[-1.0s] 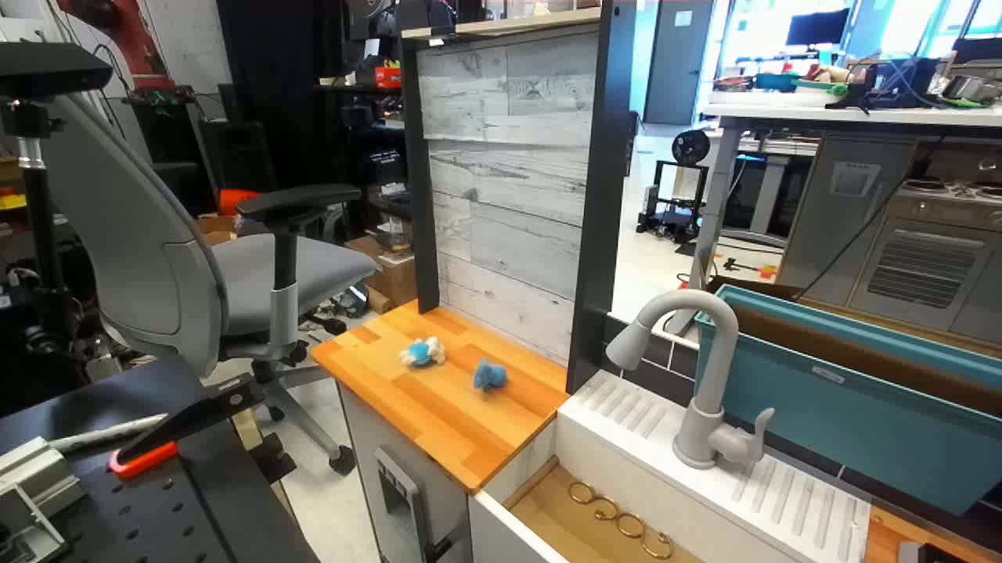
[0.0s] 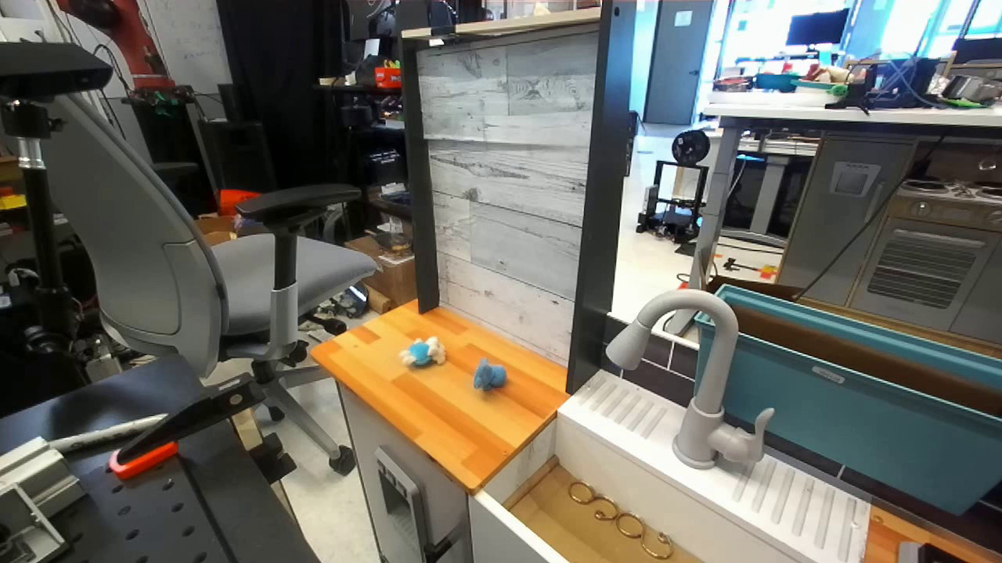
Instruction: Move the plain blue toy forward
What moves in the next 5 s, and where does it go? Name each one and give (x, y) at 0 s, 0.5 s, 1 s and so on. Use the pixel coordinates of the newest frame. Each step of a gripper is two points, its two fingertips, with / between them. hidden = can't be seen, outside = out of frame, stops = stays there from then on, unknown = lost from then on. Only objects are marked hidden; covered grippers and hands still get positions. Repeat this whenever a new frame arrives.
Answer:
gripper: outside outside outside/(194, 2) (385, 122)/(301, 147) (446, 247)/(379, 245) (489, 309)/(430, 300) (506, 344)/(453, 328) (518, 369)/(467, 351) (513, 390)/(471, 374) (494, 389)/(480, 384) (471, 363)/(468, 362)

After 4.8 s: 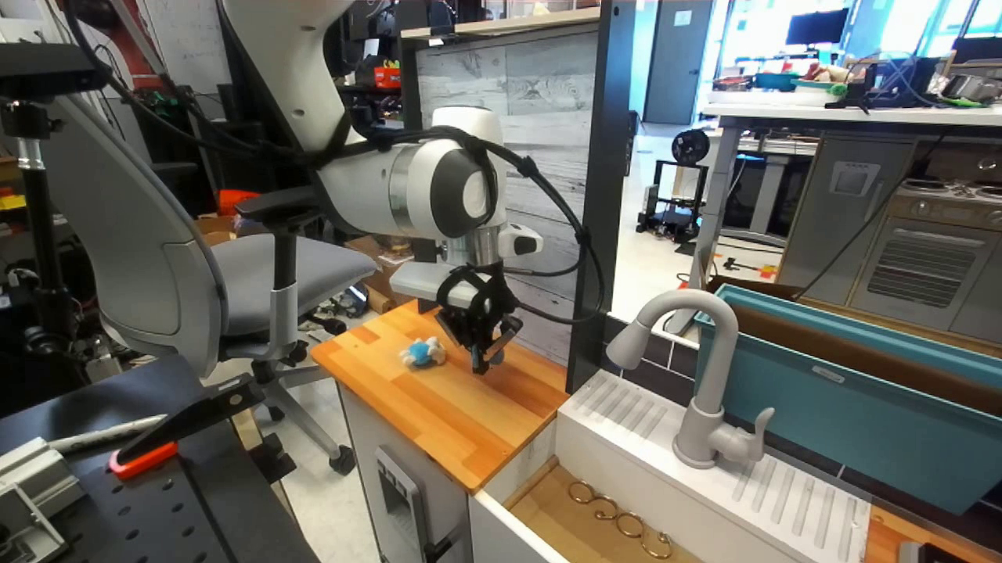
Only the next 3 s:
plain blue plush toy: (487, 355) (464, 380) (441, 406) (439, 432) (454, 447) (463, 448) (470, 446)
gripper: (483, 371)/(481, 370) (444, 370)/(442, 370) (421, 410)/(418, 409) (432, 454)/(429, 453) (452, 475)/(448, 473) (478, 455)/(441, 442) (459, 400)/(399, 385)

